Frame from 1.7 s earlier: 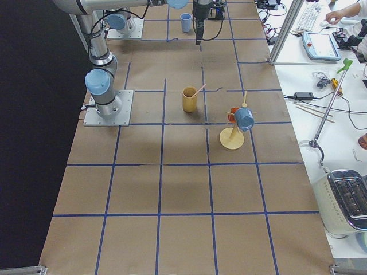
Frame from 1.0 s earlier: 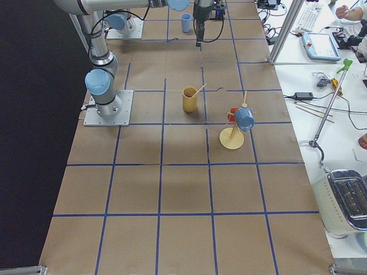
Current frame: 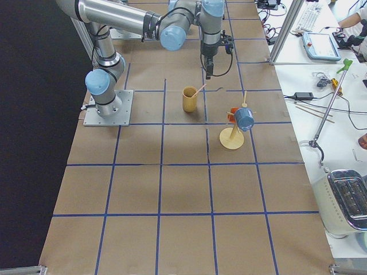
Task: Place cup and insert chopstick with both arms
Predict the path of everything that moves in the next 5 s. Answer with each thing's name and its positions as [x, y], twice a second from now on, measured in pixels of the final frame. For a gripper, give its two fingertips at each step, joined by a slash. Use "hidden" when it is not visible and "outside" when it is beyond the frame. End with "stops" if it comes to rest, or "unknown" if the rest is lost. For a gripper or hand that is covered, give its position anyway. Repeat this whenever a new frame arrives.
light blue cup: hidden hidden [186, 22] [187, 22] [189, 21] [194, 27] [200, 38] [205, 51] [205, 54] stops
pink chopstick: [196, 95] [196, 95] [196, 95] [196, 95] [196, 95] [200, 85] [202, 69] [201, 53] [201, 52] [202, 51] [208, 43]
right gripper: [208, 80]/[208, 77] [206, 87]/[206, 84] [204, 94]/[204, 90] [205, 90]/[205, 87] [207, 86]/[207, 84] [212, 73]/[212, 72] [214, 56]/[214, 55] [213, 40]/[213, 38] [213, 39]/[213, 37] [215, 38]/[215, 36] [220, 31]/[220, 29]
left gripper: outside outside [188, 18]/[189, 15] [189, 18]/[190, 15] [190, 17]/[191, 15] [196, 23]/[197, 21] [202, 35]/[204, 33] [206, 48]/[208, 46] [206, 47]/[208, 44] [205, 44]/[208, 42] outside

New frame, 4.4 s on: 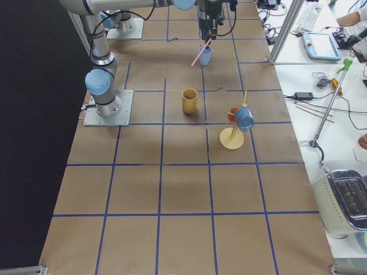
pink chopstick: [201, 52] [207, 45] [213, 37] [214, 37] [213, 40] [211, 45] [211, 46] stops
right gripper: [213, 40]/[213, 38] [219, 32]/[219, 31] [224, 25]/[224, 23] [226, 25]/[226, 23] [225, 29]/[225, 28] [224, 35]/[224, 33] [224, 36]/[224, 33] [224, 36]/[224, 33] [222, 37]/[222, 34] [211, 44]/[211, 41] [206, 48]/[206, 45]

